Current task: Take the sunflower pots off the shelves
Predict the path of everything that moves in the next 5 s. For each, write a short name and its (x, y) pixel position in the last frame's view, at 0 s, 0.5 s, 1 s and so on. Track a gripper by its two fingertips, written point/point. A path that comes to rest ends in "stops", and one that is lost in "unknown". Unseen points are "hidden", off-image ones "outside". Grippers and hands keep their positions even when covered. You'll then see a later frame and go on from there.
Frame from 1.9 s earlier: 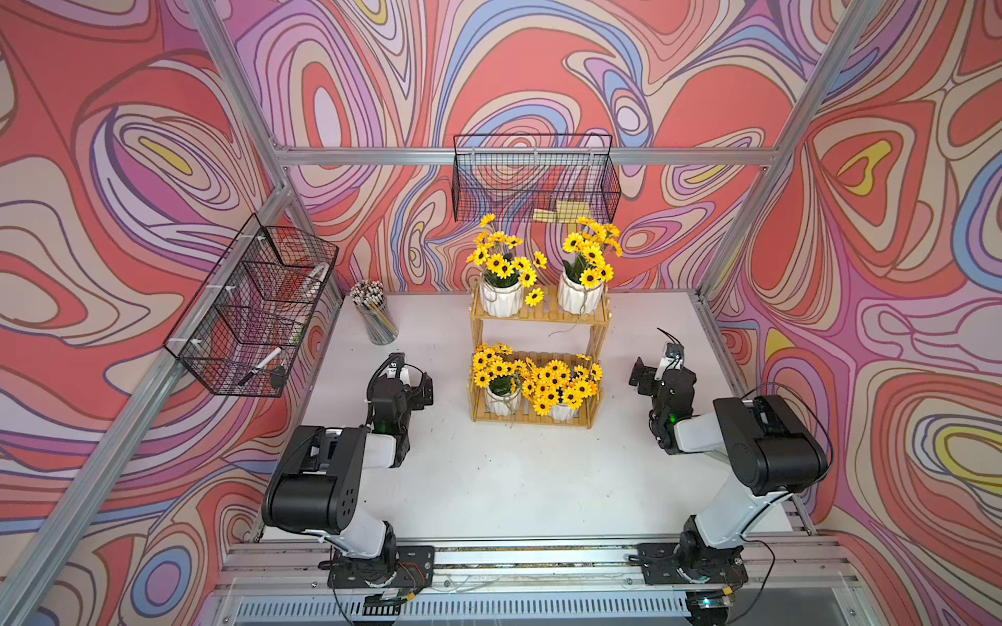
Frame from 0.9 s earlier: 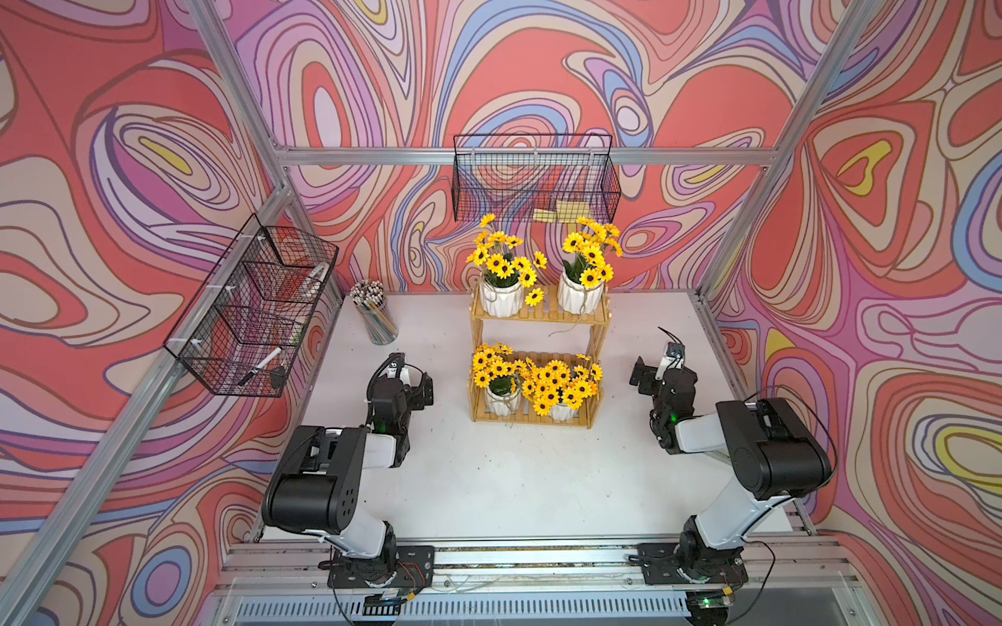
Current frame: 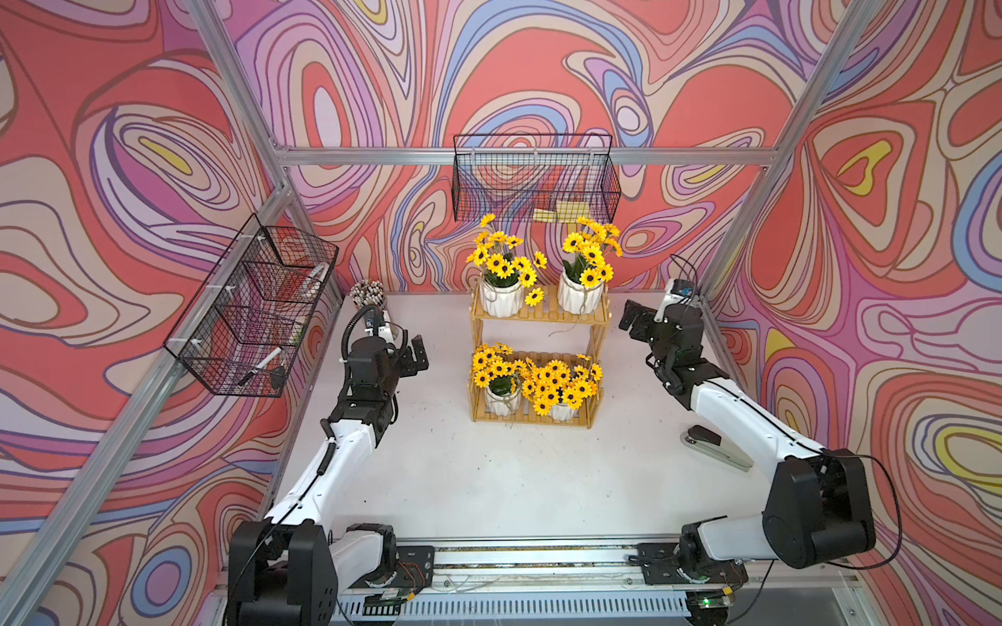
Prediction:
robot's left gripper: (379, 343)/(420, 337) (408, 340)/(446, 341) (423, 360)/(458, 367) (445, 375)/(474, 383) (453, 379)/(476, 385) (456, 380)/(474, 385) (467, 381)/(475, 383) (462, 373)/(464, 374) stops
robot's right gripper: (628, 302)/(666, 313) (622, 304)/(660, 314) (621, 308)/(659, 318) (620, 310)/(658, 321) (618, 314)/(655, 324) (613, 318)/(648, 328) (606, 328)/(639, 337) (602, 334)/(635, 343) (599, 337)/(632, 345) (595, 327)/(627, 336) (592, 321)/(624, 330)

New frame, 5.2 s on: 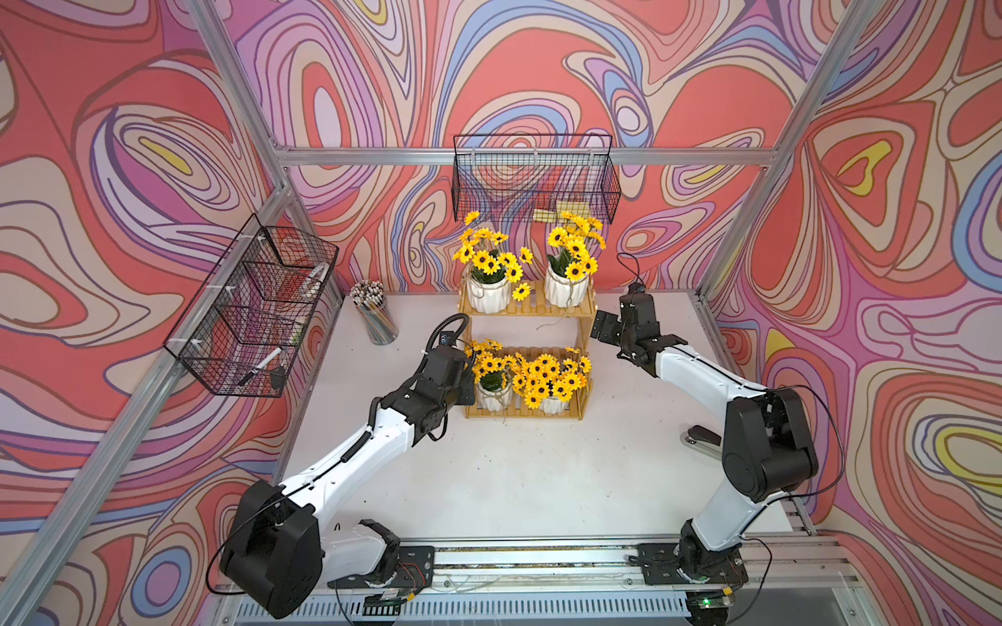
robot's left gripper: (462, 378)/(466, 378) (462, 381)/(465, 381) (463, 387)/(485, 389) (448, 375)/(487, 381) (409, 339)/(453, 339) (399, 321)/(438, 318) (407, 319)/(443, 316) stops
robot's right gripper: (591, 320)/(623, 328) (590, 319)/(621, 328) (587, 313)/(621, 320) (604, 312)/(642, 318) (611, 325)/(647, 321) (591, 319)/(619, 299) (578, 304)/(604, 284) (562, 297)/(587, 276) (554, 290)/(580, 270) (547, 286)/(572, 265) (544, 286)/(569, 265)

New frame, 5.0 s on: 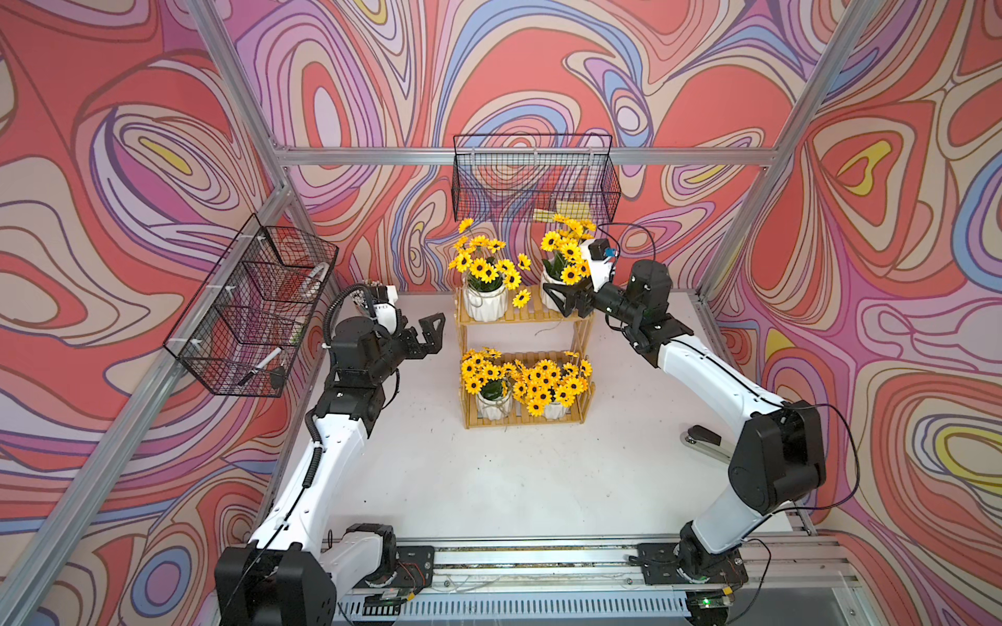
tall sunflowers in white pot: (564, 268) (561, 266) (563, 269) (567, 274) (560, 294) (542, 336) (517, 380) (487, 412) (456, 437) (446, 438) (443, 441)
robot's right gripper: (544, 286)/(569, 265) (542, 285)/(567, 263) (541, 286)/(568, 265) (547, 292)/(573, 271) (541, 315)/(568, 288) (525, 363)/(547, 331) (505, 407)/(520, 373) (476, 443)/(486, 407) (451, 465)/(459, 428) (444, 467)/(450, 429) (440, 472)/(445, 435)

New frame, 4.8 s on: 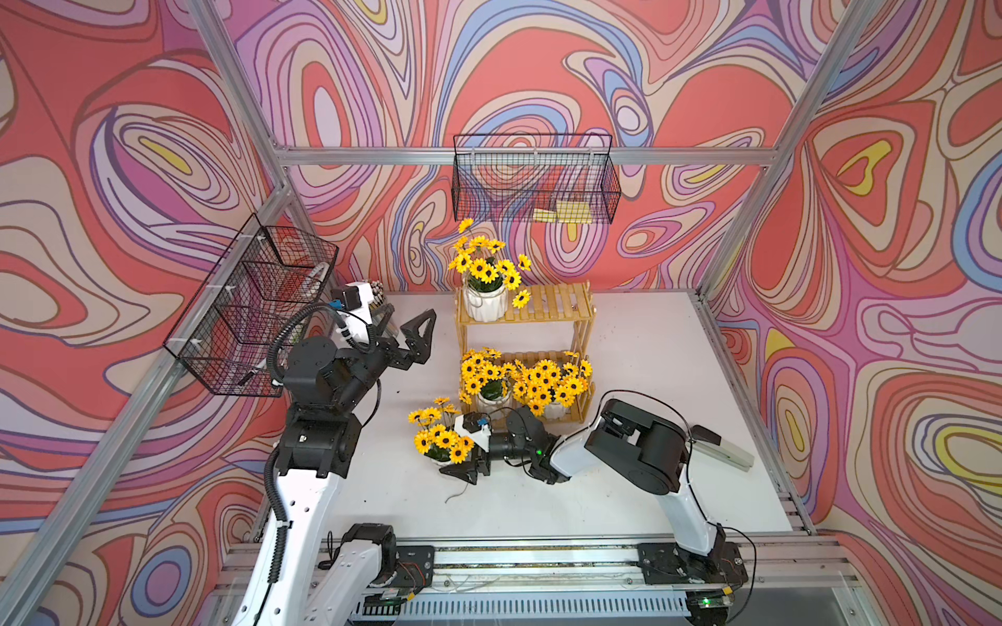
robot's left gripper: (393, 307)/(434, 312) (393, 307)/(434, 312) (393, 310)/(434, 316) (394, 312)/(434, 317) (394, 312)/(434, 317) (396, 314)/(436, 317) (397, 314)/(436, 317) (400, 315)/(439, 318) (408, 310)/(446, 316) (426, 290)/(461, 309) (441, 283)/(470, 306)
robot's right gripper: (440, 470)/(446, 433) (439, 472)/(444, 435) (439, 472)/(443, 435) (437, 471)/(440, 434) (439, 476)/(442, 438) (443, 478)/(445, 439) (444, 475)/(446, 434) (452, 466)/(457, 423) (465, 417)/(488, 380) (534, 337)/(568, 320) (595, 302)/(632, 297)

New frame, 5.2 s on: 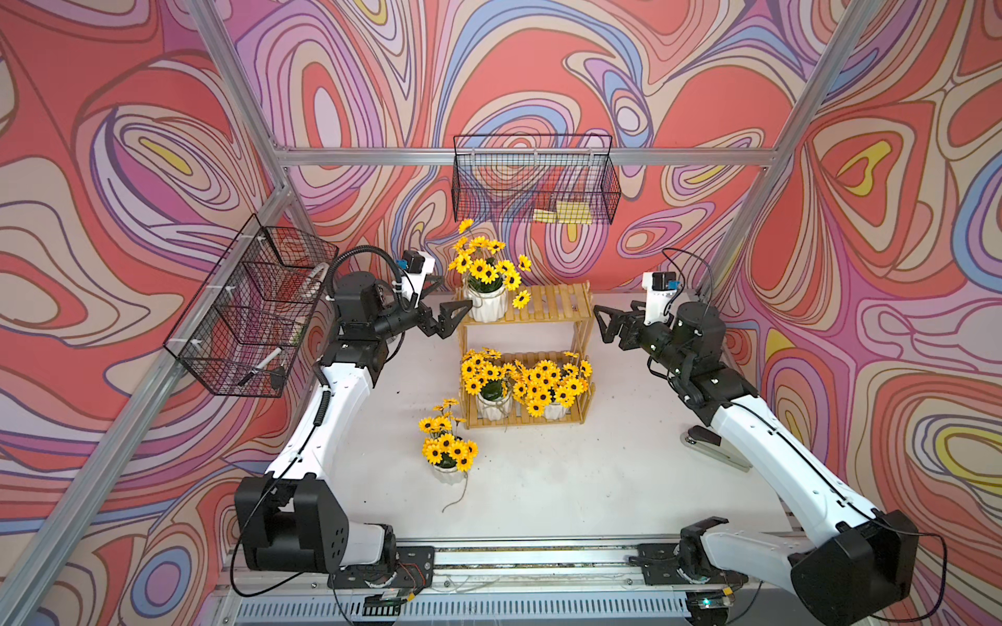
robot's left gripper: (445, 279)/(472, 303) (457, 272)/(478, 298) (469, 266)/(488, 295) (484, 270)/(502, 299) stops

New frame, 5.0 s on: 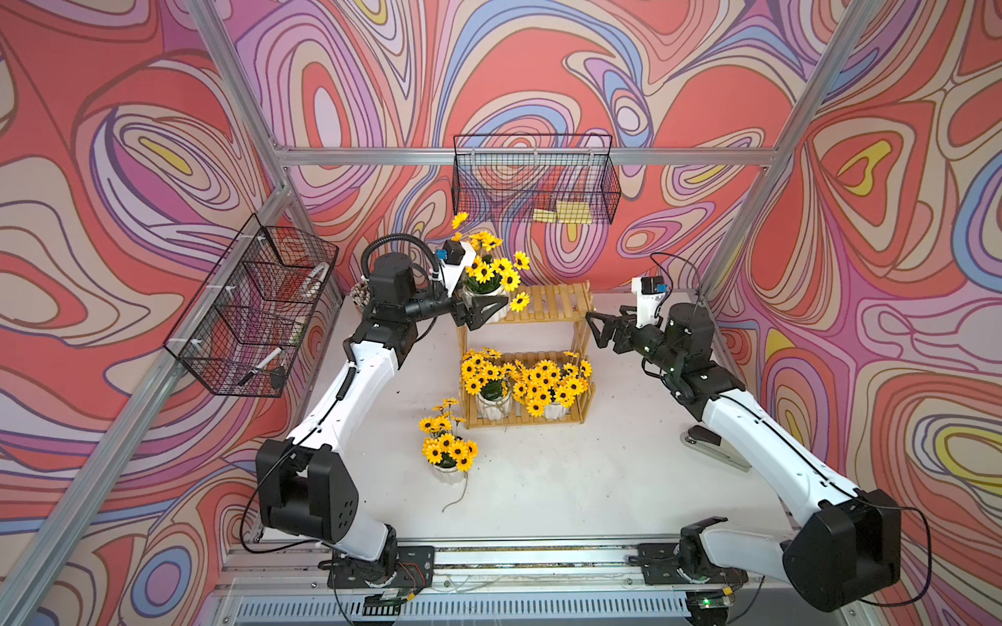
tall sunflowers in white pot: (487, 277) (514, 305) (542, 335) (575, 376) (601, 401) (616, 412) (628, 421) (632, 425) stops
robot's left gripper: (489, 268)/(508, 299) (512, 287)/(528, 323) (547, 327)/(560, 365) (578, 366)/(589, 404) (601, 389)/(612, 429) (614, 410)/(625, 446) (629, 414)/(638, 450) (632, 420)/(642, 455) stops
robot's right gripper: (587, 314)/(620, 309) (593, 293)/(626, 289) (598, 276)/(631, 277) (601, 261)/(635, 264) (600, 261)/(635, 264) (601, 262)/(635, 265) (602, 262)/(636, 264) (602, 266)/(636, 268) stops

